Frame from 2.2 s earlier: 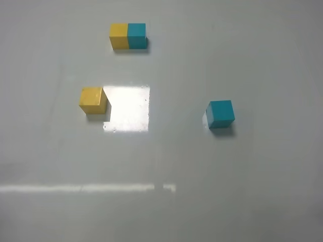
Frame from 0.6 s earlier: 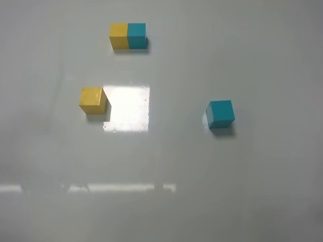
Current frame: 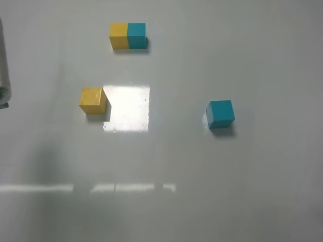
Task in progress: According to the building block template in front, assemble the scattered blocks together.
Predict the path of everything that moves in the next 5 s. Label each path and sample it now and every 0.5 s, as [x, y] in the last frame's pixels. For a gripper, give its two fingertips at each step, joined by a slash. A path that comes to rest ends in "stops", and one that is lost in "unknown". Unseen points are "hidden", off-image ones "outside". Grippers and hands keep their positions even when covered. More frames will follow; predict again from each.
yellow cube: [93, 100] [93, 100] [93, 100] [93, 100] [93, 100] [93, 100] [96, 97] [103, 89] [115, 89] [137, 102] [158, 112]
black two-finger gripper: [7, 106]/[11, 71] [47, 110]/[51, 74] [69, 112]/[73, 78] [78, 114]/[81, 82] [84, 115]/[87, 85] [90, 117]/[93, 88] [97, 114]/[99, 87] [104, 104]/[106, 80] [118, 103]/[118, 81] [140, 116]/[139, 94] [162, 126]/[160, 104]

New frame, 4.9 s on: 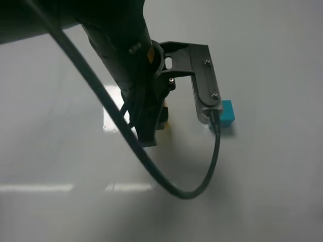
yellow cube: [155, 112] [173, 110] [180, 113] [190, 110] [194, 110] [198, 114] [195, 114] [196, 113] [199, 108] [201, 113] [203, 113]
black two-finger gripper: [159, 127]/[157, 104] [176, 123]/[174, 101] [183, 125]/[180, 103] [193, 123]/[189, 101] [197, 122]/[192, 100] [202, 125]/[197, 104] [199, 126]/[195, 104] [199, 125]/[196, 103] [202, 120]/[199, 98] [205, 124]/[201, 103] [207, 125]/[203, 103]

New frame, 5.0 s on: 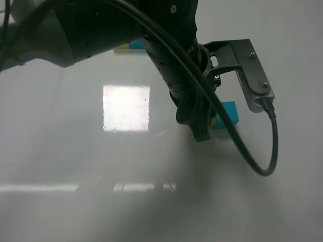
yellow cube: [202, 113] [207, 114] [212, 115] [212, 115] [212, 116] [214, 118] stops
teal cube: [225, 115] [230, 116] [234, 116] [235, 116] [235, 117] stops
black two-finger gripper: [206, 125]/[202, 103] [211, 125]/[207, 104] [215, 126]/[211, 105] [216, 127]/[211, 105] [216, 128]/[211, 106] [218, 130]/[213, 108] [219, 132]/[213, 104] [221, 134]/[215, 101] [225, 126]/[218, 93] [232, 117]/[225, 84] [240, 125]/[232, 92]

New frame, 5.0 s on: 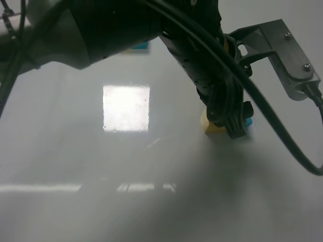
yellow cube: [215, 119] [215, 119] [215, 120] [215, 120] [214, 121] [214, 121] [214, 121] [214, 121] [213, 117] [208, 88] [166, 72]
teal cube: [237, 117] [237, 117] [237, 117] [237, 118] [236, 118] [236, 118] [236, 118] [236, 118] [236, 115] [232, 86] [190, 71]
black two-finger gripper: [241, 124]/[233, 91] [239, 130]/[231, 97] [238, 134]/[231, 101] [237, 137]/[230, 105] [233, 140]/[227, 108] [231, 140]/[226, 110] [231, 139]/[226, 111] [230, 137]/[225, 112] [227, 130]/[223, 106] [222, 100]/[218, 77] [177, 87]/[174, 64]

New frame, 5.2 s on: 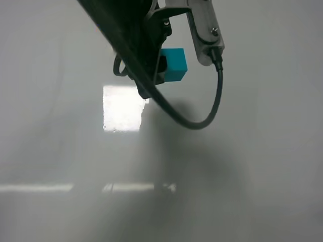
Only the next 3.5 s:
yellow cube: [150, 66] [131, 72] [116, 77] [104, 82] [105, 86] stops
teal cube: [173, 65] [154, 72] [139, 77] [126, 83] [126, 86] stops
black two-finger gripper: [159, 82]/[157, 58] [141, 87]/[140, 63] [126, 91]/[126, 67] [114, 95]/[115, 70] [114, 96]/[115, 70] [103, 76]/[104, 46] [96, 64]/[97, 31] outside

